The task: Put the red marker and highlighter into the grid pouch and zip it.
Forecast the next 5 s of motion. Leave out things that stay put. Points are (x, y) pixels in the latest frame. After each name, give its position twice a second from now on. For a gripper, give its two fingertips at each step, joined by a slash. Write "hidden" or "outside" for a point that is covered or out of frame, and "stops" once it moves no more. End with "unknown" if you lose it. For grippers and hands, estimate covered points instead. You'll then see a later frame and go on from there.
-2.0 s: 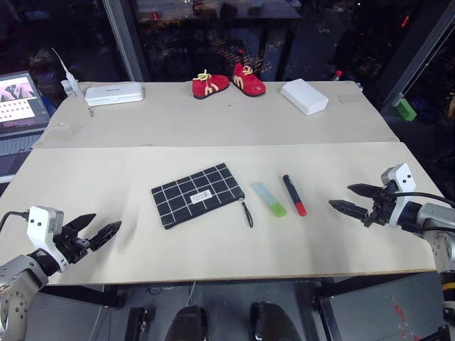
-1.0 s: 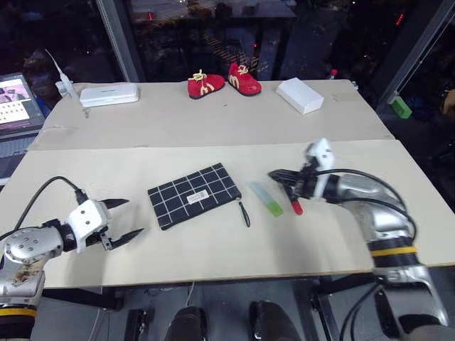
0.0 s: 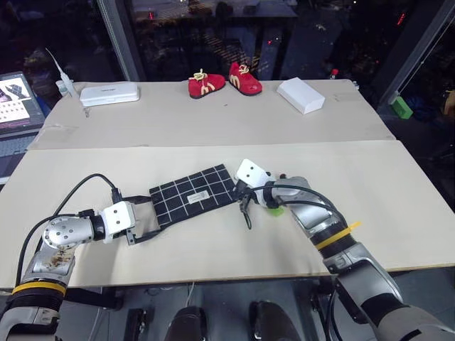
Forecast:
black grid pouch: (196, 197) (197, 196) (198, 195) (199, 192) (200, 188) (201, 178) (201, 171) (204, 173) (206, 174) (210, 174) (213, 172)
left gripper: (156, 198)/(164, 229) (169, 195)/(176, 227) (180, 189)/(186, 218) (183, 199)/(187, 213) (185, 203)/(187, 206) (186, 190)/(188, 193) (188, 179)/(189, 182) (191, 182)/(192, 185) (193, 183)/(194, 186) (196, 180)/(198, 183) (199, 180)/(200, 183)
right gripper: (232, 188)/(229, 194) (233, 188)/(230, 193) (234, 187)/(231, 193) (237, 185)/(231, 192) (241, 179)/(231, 190) (247, 173)/(233, 183) (250, 170)/(234, 180) (240, 173)/(235, 175) (227, 182)/(224, 185) (203, 189)/(200, 192) (219, 180)/(209, 196)

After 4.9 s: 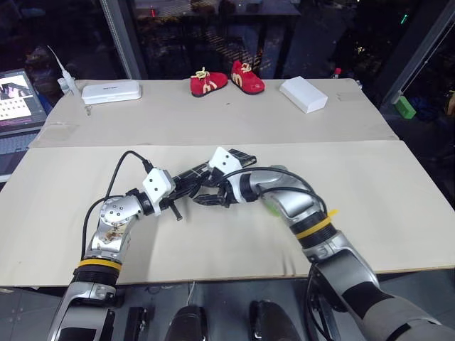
black grid pouch: (213, 171) (213, 175) (213, 175) (209, 174) (210, 175) (212, 177) (214, 177) (213, 183) (215, 185) (216, 186) (213, 185)
red and black marker: hidden (294, 195) (294, 195) (291, 192) (284, 182) (261, 177) (250, 176) hidden hidden hidden hidden
left gripper: (199, 179)/(200, 182) (198, 183)/(199, 185) (197, 184)/(198, 187) (194, 183)/(195, 185) (193, 183)/(195, 185) (195, 183)/(197, 185) (198, 185)/(199, 188) (201, 194)/(202, 196) (201, 197)/(203, 200) (200, 199)/(201, 202) (196, 198)/(198, 201)
right gripper: (201, 183)/(192, 200) (291, 167)/(277, 180) (300, 177)/(284, 188) (288, 182)/(279, 193) (281, 177)/(277, 182) (251, 172)/(250, 176) (237, 172)/(237, 177) (213, 186)/(213, 190) (241, 176)/(239, 187) (275, 173)/(267, 186) (278, 189)/(267, 198)

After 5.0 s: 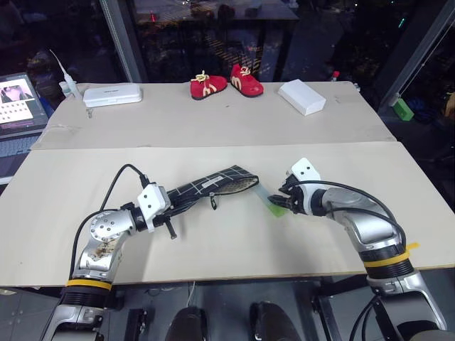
black grid pouch: (213, 185) (211, 185) (211, 185) (212, 184) (214, 184) (214, 184) (206, 186) (209, 168) (214, 182) (218, 185) (220, 187)
green highlighter: (269, 199) (269, 199) (267, 198) (284, 132) (265, 183) (254, 184) (237, 190) (238, 184) (236, 187) (235, 185) (231, 182)
right gripper: (278, 189)/(267, 198) (269, 192)/(256, 207) (268, 193)/(261, 201) (286, 129)/(277, 141) (263, 177)/(261, 189) (244, 177)/(245, 190) (216, 187)/(217, 199) (216, 177)/(217, 187) (217, 184)/(217, 196) (241, 181)/(239, 202) (264, 185)/(262, 211)

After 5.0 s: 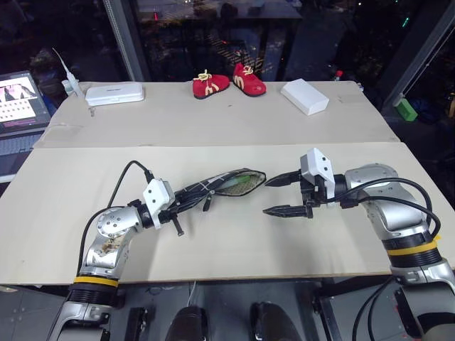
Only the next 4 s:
black grid pouch: (220, 187) (220, 186) (222, 186) (223, 186) (226, 187) (227, 186) (238, 190) (243, 199) (247, 207)
left gripper: (203, 195)/(204, 198) (203, 196)/(205, 199) (204, 195)/(205, 198) (205, 194)/(206, 197) (207, 196)/(208, 199) (208, 197)/(210, 200) (215, 195)/(217, 198) (217, 182)/(223, 197) (194, 171)/(208, 188)
right gripper: (264, 185)/(262, 211) (238, 193)/(229, 215) (216, 195)/(204, 213) (214, 193)/(210, 203) (258, 193)/(257, 198) (274, 185)/(273, 190) (322, 183)/(315, 197) (321, 192)/(313, 205) (323, 196)/(314, 209)

